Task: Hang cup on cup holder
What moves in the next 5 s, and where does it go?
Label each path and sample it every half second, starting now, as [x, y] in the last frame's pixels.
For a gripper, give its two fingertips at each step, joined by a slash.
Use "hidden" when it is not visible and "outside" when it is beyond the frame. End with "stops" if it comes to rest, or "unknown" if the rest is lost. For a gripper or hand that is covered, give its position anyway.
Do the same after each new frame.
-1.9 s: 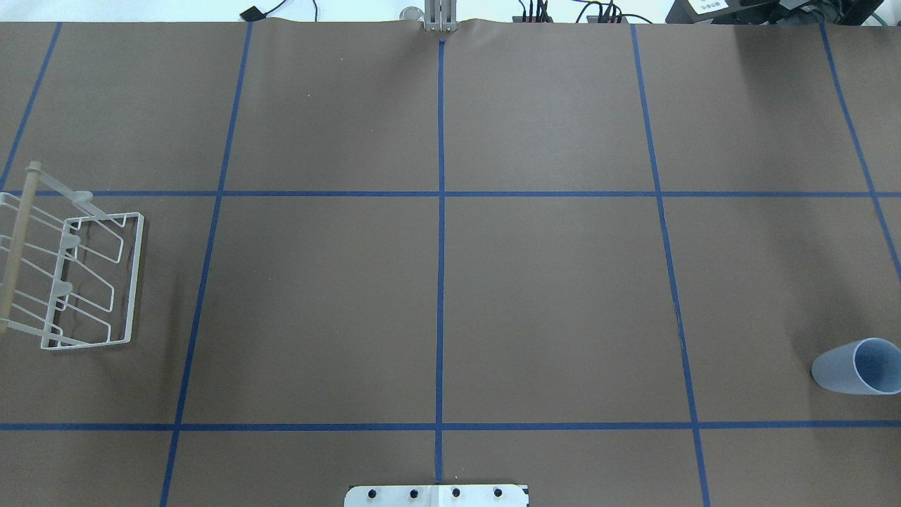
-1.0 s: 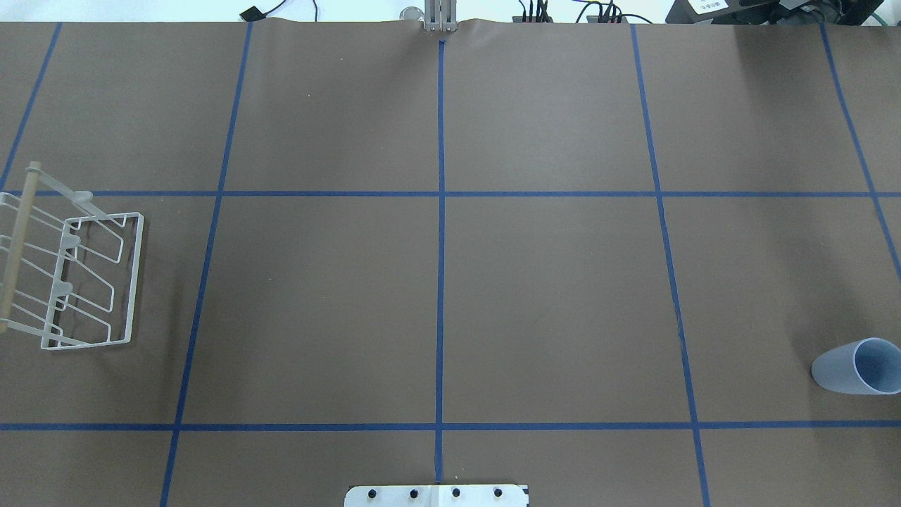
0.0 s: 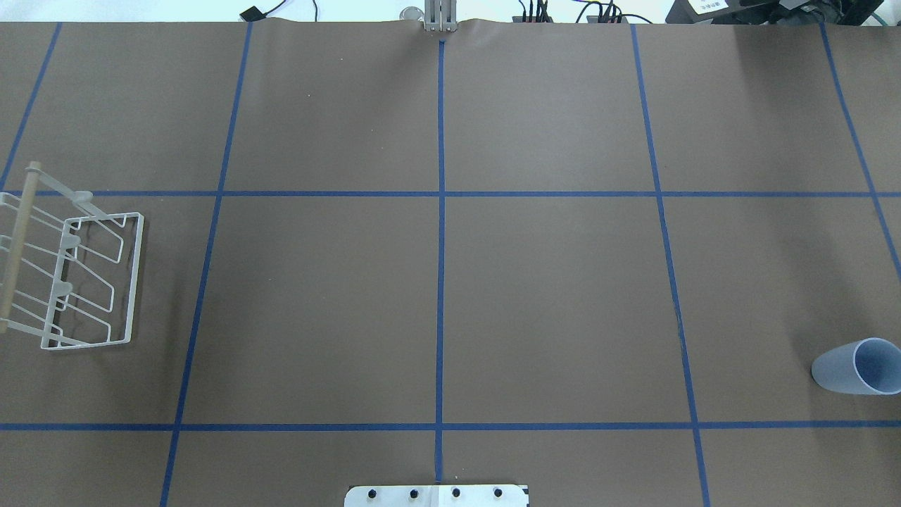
light blue cup: [859, 366] [859, 366] [859, 366] [859, 366] [859, 366] [859, 366] [859, 366] [850, 355] [795, 292] [741, 228] [686, 174]
robot's right gripper: outside outside [870, 268]/outside [879, 334]/outside [869, 355]/outside [873, 363]/outside [869, 371]/outside [877, 371]/[894, 366] [888, 350]/[891, 350] [812, 269]/[814, 269] [702, 167]/[705, 167]

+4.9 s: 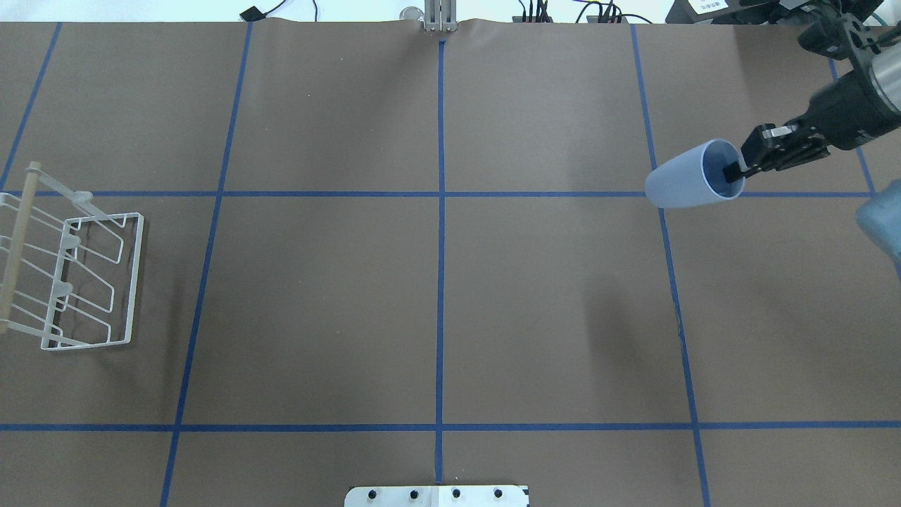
light blue cup: [695, 175] [637, 173] [578, 171] [544, 174] [522, 170] [500, 157] [460, 171] [437, 184] [429, 196] [425, 214] [428, 220]
robot's left gripper: outside [44, 122]/[94, 121] [163, 134]/[203, 116] [234, 154]/[271, 126] [302, 182]/[334, 144] [334, 188]/[357, 139] [345, 186]/[349, 128] [354, 205]/[349, 142] [372, 226]/[365, 159] [386, 249]/[379, 182] [387, 256]/[378, 187]
robot's right gripper: [720, 179]/[722, 179] [644, 150]/[646, 150] [601, 174]/[603, 175] [568, 193]/[570, 194] [544, 187]/[546, 189] [512, 185]/[514, 188] [479, 208]/[480, 212] [464, 216]/[464, 219] [456, 225]/[457, 229] [454, 245]/[454, 248] [458, 251]/[458, 254]

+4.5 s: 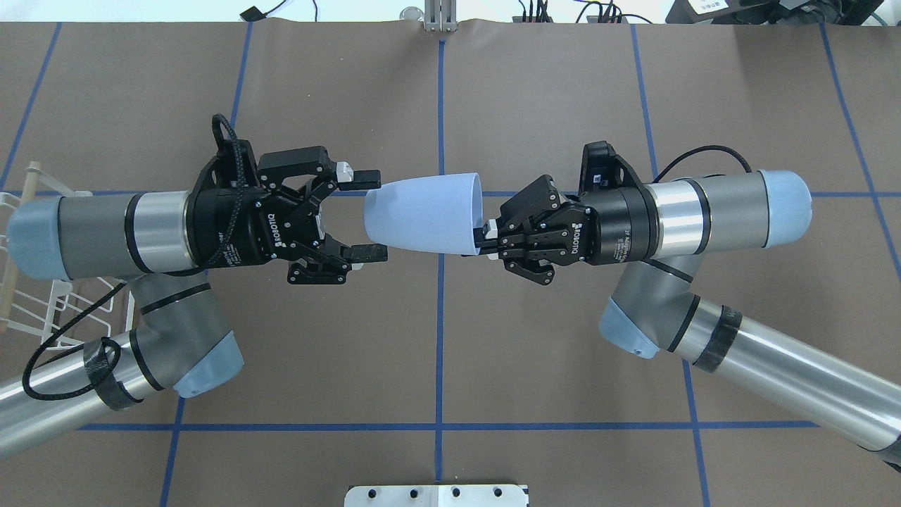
light blue cup: [425, 214] [428, 220] [426, 227] [424, 233] [423, 238] [422, 238] [402, 213] [335, 119] [262, 46] [175, 22] [103, 27]
robot's left gripper: [386, 249]/[379, 183] [387, 256]/[378, 187] [390, 257]/[381, 188] [397, 264]/[388, 198] [399, 269]/[390, 205] [402, 266]/[395, 212] [392, 260]/[383, 206] [340, 167]/[325, 111] [242, 60]/[238, 5] [153, 33]/outside [70, 10]/outside
robot's right gripper: [454, 245]/[455, 248] [458, 251]/[458, 254] [454, 265]/[454, 268] [453, 268]/[453, 271] [453, 268]/[453, 271] [460, 248]/[462, 281] [520, 218]/[513, 275] [597, 195]/[584, 230] [675, 144]/[673, 166] [720, 134]/[742, 138] [797, 116]/[833, 105]

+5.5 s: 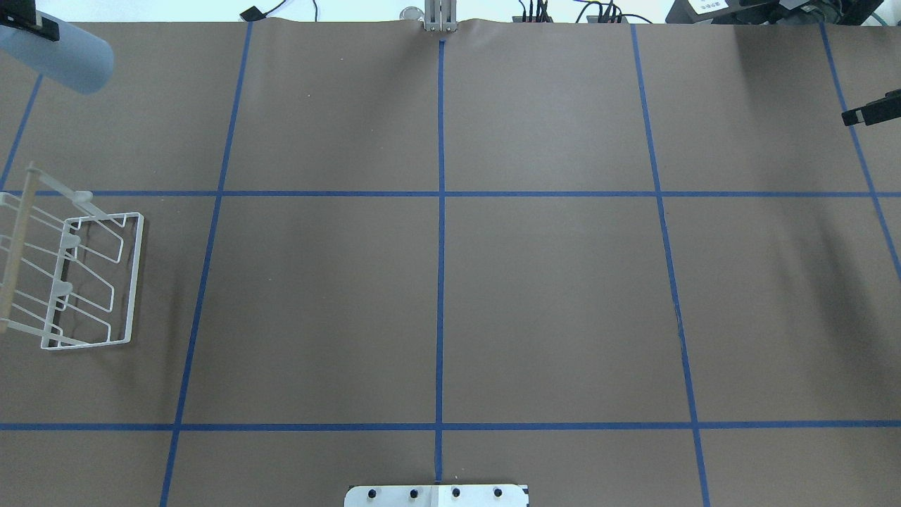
light blue cup: [58, 54] [31, 112] [50, 157] [60, 183] [70, 196] [78, 207] [82, 211] [84, 211] [104, 216] stops
robot's left gripper: [21, 33]/[60, 27] outside/[34, 87] [10, 127]/[62, 135] [24, 158]/[73, 166] [36, 169]/[84, 177] [48, 183]/[96, 190] [51, 186]/[98, 194] [55, 187]/[102, 195] [54, 184]/[115, 195] [48, 174]/[109, 184] outside/[39, 152]
robot's right gripper: [844, 123]/[884, 105] [861, 141]/outside [887, 141]/outside [892, 141]/outside [892, 140]/outside [890, 139]/outside [889, 139]/outside [890, 140]/outside [890, 140]/outside [887, 133]/outside [898, 124]/outside

